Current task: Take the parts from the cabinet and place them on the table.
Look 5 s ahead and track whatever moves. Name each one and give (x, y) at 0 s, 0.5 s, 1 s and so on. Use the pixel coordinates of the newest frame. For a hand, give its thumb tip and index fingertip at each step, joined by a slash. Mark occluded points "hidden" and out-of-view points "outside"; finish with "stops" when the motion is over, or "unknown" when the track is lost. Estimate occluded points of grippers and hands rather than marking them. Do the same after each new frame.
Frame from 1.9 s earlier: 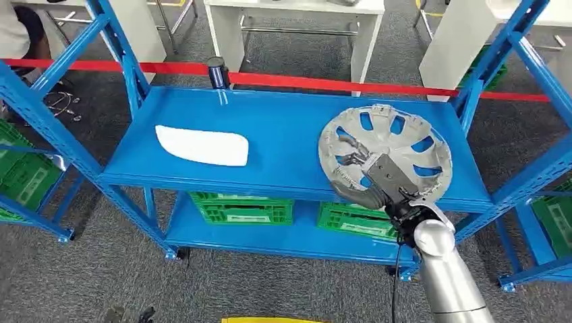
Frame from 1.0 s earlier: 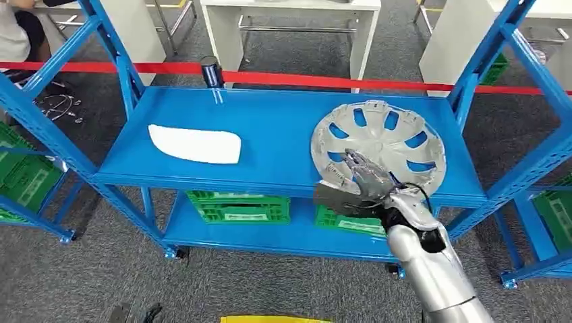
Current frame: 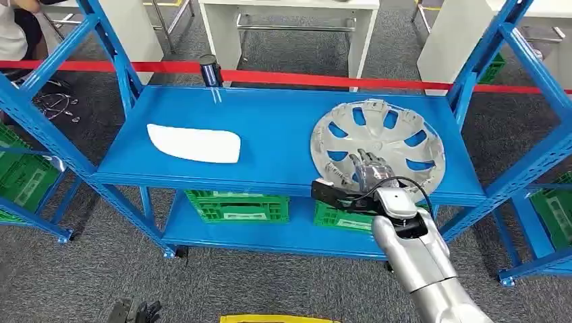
silver wheel hubcap: (378, 152) (382, 153) (387, 151) (392, 154) (397, 157) (401, 152) (386, 133) (312, 123) (262, 168) (247, 282) (260, 319)
right robot hand: (357, 187)/(350, 155) (368, 188)/(362, 170) (374, 185)/(368, 166) (374, 186)/(367, 169) (375, 188)/(365, 172) (379, 180)/(370, 160) (387, 156)/(386, 126) (390, 149)/(399, 102) (393, 196)/(388, 126) (393, 275)/(397, 212) (395, 305)/(401, 248)
left robot hand: (158, 316)/(158, 303) (156, 314)/(156, 302) (159, 315)/(158, 302) (156, 315)/(155, 300) (154, 316)/(153, 297) (150, 316)/(149, 295) (144, 317)/(143, 295) (139, 317)/(136, 300) (136, 318)/(134, 304) outside outside

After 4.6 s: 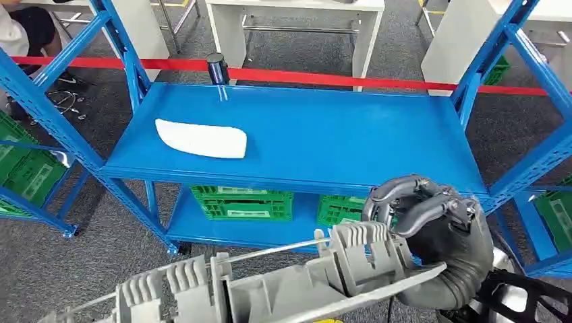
silver wheel hubcap: (246, 308) (264, 321) (266, 320) (268, 319) (273, 319) (275, 318) (275, 318) (282, 322) (286, 322) (282, 322) (279, 322)
right robot hand: (393, 293)/(399, 232) (395, 308)/(401, 252) (398, 307)/(405, 250) (402, 305)/(408, 249) (400, 306)/(405, 252) (402, 306)/(409, 254) (408, 308)/(419, 256) (413, 314)/(420, 264) (427, 321)/(438, 283) (438, 322)/(449, 291) (445, 322)/(458, 294)

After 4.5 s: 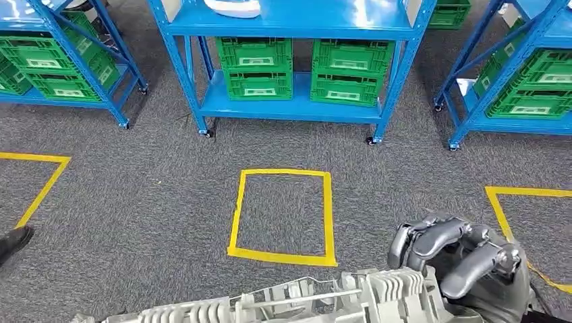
silver wheel hubcap: (282, 322) (279, 322) (276, 322) (273, 322) (273, 322) (280, 322) (279, 321) (276, 320) (273, 319) stops
right robot hand: (438, 322)/(449, 291) (445, 322)/(458, 294) (453, 322)/(468, 298) (460, 322)/(478, 302) (460, 322)/(482, 296) (442, 322)/(453, 298) (426, 322)/(415, 288) (417, 321)/(398, 286) (413, 321)/(394, 286) (410, 321)/(392, 286) (405, 321)/(386, 282)

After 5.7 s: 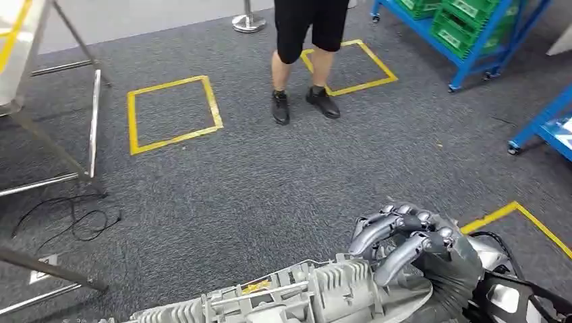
silver wheel hubcap: (270, 319) (264, 319) (258, 318) (253, 317) (248, 317) (248, 318) (252, 318) (256, 317) (261, 317) stops
right robot hand: (401, 319)/(381, 279) (391, 317)/(366, 275) (391, 318)/(367, 281) (391, 320)/(367, 288) (391, 322)/(366, 297) (390, 321)/(363, 292) (392, 321)/(368, 289) (391, 320)/(366, 285) (390, 318)/(363, 282) stops

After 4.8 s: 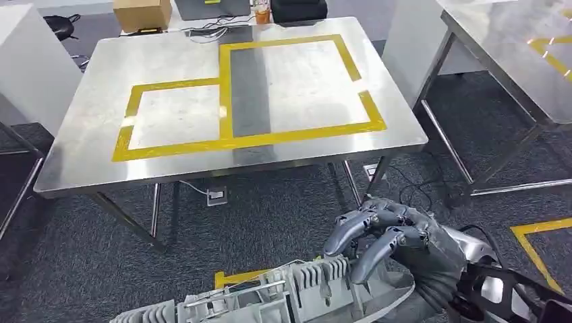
silver wheel hubcap: (262, 318) (263, 317) (262, 317) (267, 317) (268, 317) (268, 317) (267, 315) (266, 315) (263, 304) (275, 214) (353, 153)
right robot hand: (385, 316)/(357, 278) (390, 317)/(368, 278) (393, 318)/(373, 281) (401, 320)/(385, 285) (404, 321)/(389, 288) (408, 321)/(393, 290) (406, 321)/(391, 292) (403, 320)/(388, 290) (374, 302)/(358, 266) (342, 222)/(330, 186) (368, 166)/(356, 137)

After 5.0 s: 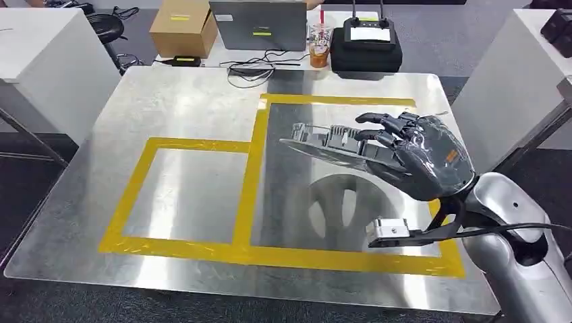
silver wheel hubcap: (353, 153) (392, 161) (377, 164) (362, 166) (347, 168) (361, 171) (359, 166) (359, 153) (360, 134) (362, 114) (349, 97)
right robot hand: (368, 166)/(356, 137) (366, 195)/(348, 165) (349, 196)/(329, 170) (332, 197)/(310, 175) (315, 198)/(290, 179) (399, 187)/(393, 95) (484, 259)/(495, 255) outside outside outside outside

